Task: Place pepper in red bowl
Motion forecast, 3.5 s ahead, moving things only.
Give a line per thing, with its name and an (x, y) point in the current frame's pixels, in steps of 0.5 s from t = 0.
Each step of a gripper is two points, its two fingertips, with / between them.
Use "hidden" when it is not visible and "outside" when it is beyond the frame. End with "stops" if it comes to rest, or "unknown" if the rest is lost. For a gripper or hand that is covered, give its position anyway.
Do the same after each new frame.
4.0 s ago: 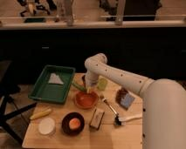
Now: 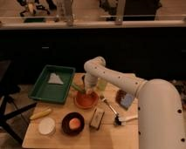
green pepper: (79, 89) (77, 90) (78, 91) (81, 92) (84, 93) (85, 93) stops
robot's right gripper: (87, 96)/(84, 90) (85, 95)/(84, 94) (85, 96)/(85, 95) (89, 97)/(89, 97) (92, 99)/(92, 98) (92, 99)/(92, 98) (94, 104)/(91, 94) (96, 107)/(90, 91)

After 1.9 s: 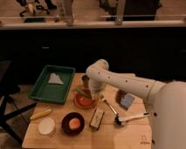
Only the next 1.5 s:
robot's right gripper: (92, 98)/(91, 97) (92, 99)/(92, 98) (94, 102)/(91, 95) (96, 107)/(90, 91)

